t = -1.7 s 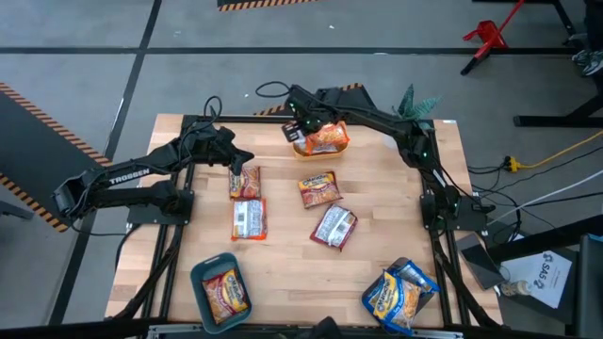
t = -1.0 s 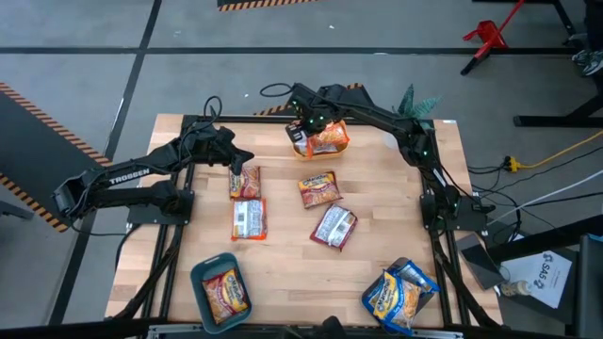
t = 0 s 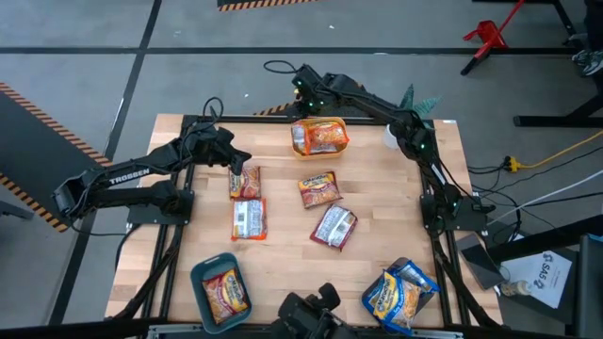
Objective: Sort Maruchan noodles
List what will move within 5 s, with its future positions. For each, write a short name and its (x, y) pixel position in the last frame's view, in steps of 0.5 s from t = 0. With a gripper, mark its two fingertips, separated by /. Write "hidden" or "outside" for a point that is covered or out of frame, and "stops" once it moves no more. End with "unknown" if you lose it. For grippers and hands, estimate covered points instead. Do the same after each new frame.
yellow-orange basket: (320, 139) (320, 139) (320, 139) (320, 140) (319, 141) (318, 144) (318, 144) (318, 145) (316, 145) (312, 147) (311, 148)
orange noodle packet: (301, 137) (301, 137) (301, 137) (300, 138) (298, 139) (297, 140) (297, 141) (296, 141) (294, 143) (289, 146) (289, 146)
orange noodle packet: (327, 135) (327, 135) (327, 135) (327, 135) (326, 136) (325, 138) (325, 138) (324, 138) (322, 140) (315, 144) (314, 145)
robot's left gripper: (250, 155)/(252, 156) (250, 155)/(252, 156) (251, 156)/(253, 159) (251, 157)/(253, 160) (251, 157)/(253, 160) (251, 157)/(253, 160) (250, 155)/(253, 158) (249, 155)/(253, 157) (248, 156)/(251, 159) (249, 158)/(252, 160) (241, 202)/(241, 204)
robot's right gripper: (298, 112)/(305, 109) (303, 124)/(309, 120) (299, 146)/(312, 135) (296, 153)/(308, 145) (305, 157)/(305, 157) (306, 153)/(306, 153) (301, 146)/(304, 144) (310, 116)/(316, 112) (319, 136)/(323, 134) (309, 145)/(311, 143) (293, 168)/(295, 166)

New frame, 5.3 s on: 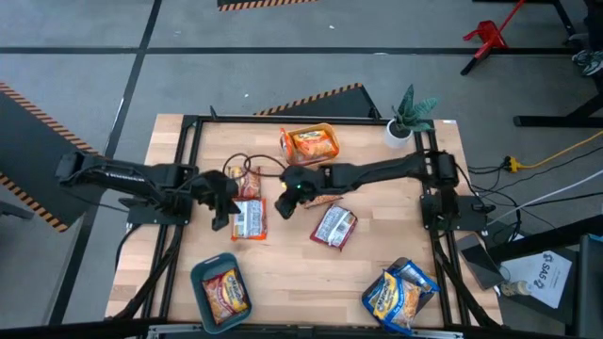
orange noodle packet with white label: (249, 218) (249, 218) (245, 218) (245, 218) (245, 219) (244, 221) (241, 226) (242, 225) (260, 200) (297, 151) (311, 139)
robot's left gripper: (240, 213)/(240, 213) (238, 222)/(238, 222) (235, 225)/(235, 225) (235, 224)/(235, 224) (236, 224)/(236, 224) (237, 226)/(237, 226) (239, 229)/(239, 229) (244, 231)/(244, 231) (247, 203)/(247, 203) (236, 168)/(236, 168) (235, 163)/(235, 163)
robot's right gripper: (275, 202)/(282, 195) (262, 213)/(272, 207) (260, 218)/(269, 210) (262, 227)/(258, 211) (260, 233)/(255, 219) (256, 228)/(251, 215) (247, 234)/(242, 221) (250, 229)/(248, 226) (254, 210)/(253, 208) (286, 147)/(286, 145) (310, 143)/(311, 142)

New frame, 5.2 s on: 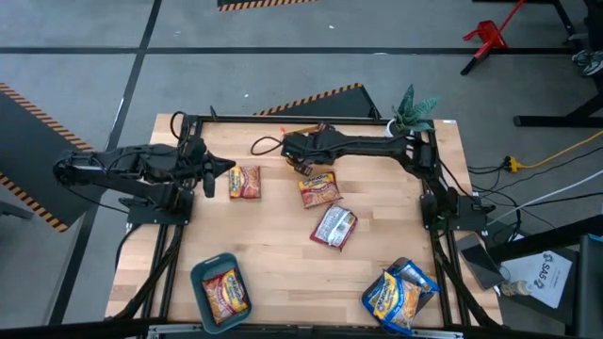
dark red noodle packet: (245, 182) (245, 182) (245, 182) (245, 182) (245, 182) (245, 182) (245, 182) (245, 182) (245, 182) (251, 189) (257, 196)
robot's left gripper: (235, 163)/(235, 163) (235, 160)/(235, 160) (235, 160)/(235, 160) (234, 161)/(234, 161) (233, 160)/(233, 160) (233, 157)/(233, 157) (241, 160)/(241, 160) (241, 176)/(241, 176) (238, 176)/(238, 176) (237, 182)/(237, 182) (242, 187)/(242, 187)
robot's right gripper: (312, 145)/(313, 143) (311, 141)/(318, 128) (309, 152)/(313, 138) (312, 153)/(316, 140) (297, 126)/(304, 116) (310, 137)/(317, 132) (309, 142)/(315, 136) (296, 134)/(300, 126) (280, 187)/(281, 176) (272, 195)/(271, 183) (278, 190)/(279, 176)

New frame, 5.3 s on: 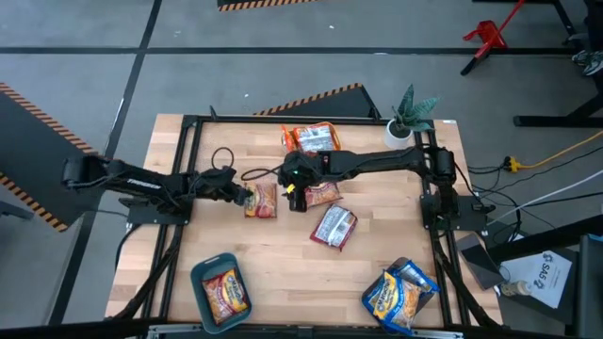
dark red noodle packet: (261, 201) (270, 212) (270, 211) (270, 211) (271, 211) (272, 212) (272, 213) (271, 214) (270, 216) (268, 218) (264, 219)
robot's left gripper: (252, 195)/(252, 195) (267, 198)/(267, 198) (253, 202)/(253, 202) (260, 198)/(260, 198) (260, 203)/(260, 203) (259, 207)/(259, 207) (258, 210)/(258, 210) (258, 210)/(258, 210) (258, 211)/(258, 211) (260, 210)/(260, 210) (263, 198)/(263, 198)
robot's right gripper: (283, 195)/(283, 182) (286, 191)/(287, 178) (293, 203)/(294, 190) (290, 206)/(291, 193) (290, 205)/(291, 192) (291, 208)/(295, 198) (281, 211)/(289, 204) (281, 218)/(293, 214) (269, 216)/(284, 213) (266, 218)/(277, 216) (269, 221)/(273, 220)

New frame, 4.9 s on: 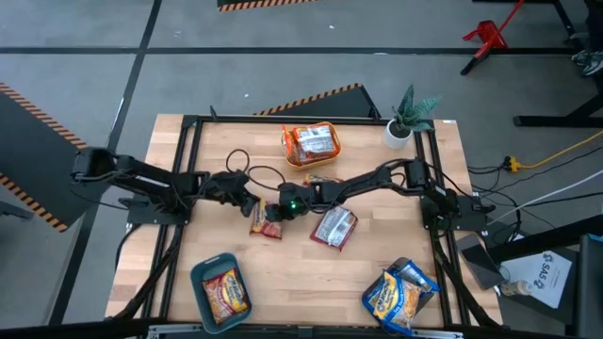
dark red noodle packet: (267, 219) (252, 215) (236, 222) (217, 242) (210, 257) (209, 260) stops
robot's left gripper: (261, 201)/(261, 201) (260, 174)/(260, 174) (228, 133)/(228, 133) (214, 120)/(214, 120) (212, 120)/(212, 120) (209, 119)/(209, 119) (209, 119)/(209, 119) (209, 119)/(209, 119) (209, 119)/(209, 119) (210, 126)/(210, 126) (248, 147)/(248, 147)
robot's right gripper: (268, 220)/(273, 219) (257, 219)/(261, 216) (239, 216)/(242, 210) (223, 245)/(225, 237) (215, 260)/(215, 251) (213, 262)/(214, 254) (215, 265)/(215, 257) (216, 270)/(216, 256) (213, 266)/(212, 249) (225, 239)/(226, 221) (314, 166)/(323, 151)

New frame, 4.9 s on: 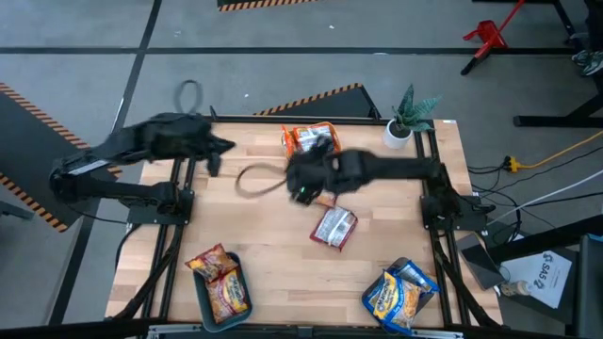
dark red noodle packet: (320, 190) (320, 190) (320, 190) (319, 191) (317, 192) (316, 193) (316, 195) (304, 200) (273, 220) (251, 253) (241, 271)
robot's left gripper: (234, 145)/(234, 145) (289, 171)/(289, 171) (304, 186)/(304, 186) (305, 197)/(305, 197) (300, 200)/(300, 200) (300, 200)/(300, 200) (299, 198)/(299, 198) (289, 180)/(289, 180) (261, 160)/(261, 160) (226, 145)/(226, 145) (219, 138)/(219, 138)
robot's right gripper: (295, 175)/(303, 159) (345, 175)/(356, 166) (337, 175)/(347, 173) (333, 172)/(342, 170) (327, 174)/(335, 172) (314, 191)/(320, 188) (314, 197)/(317, 195) (308, 198)/(309, 198) (279, 222)/(280, 219) (244, 261)/(245, 257) (236, 283)/(237, 280)

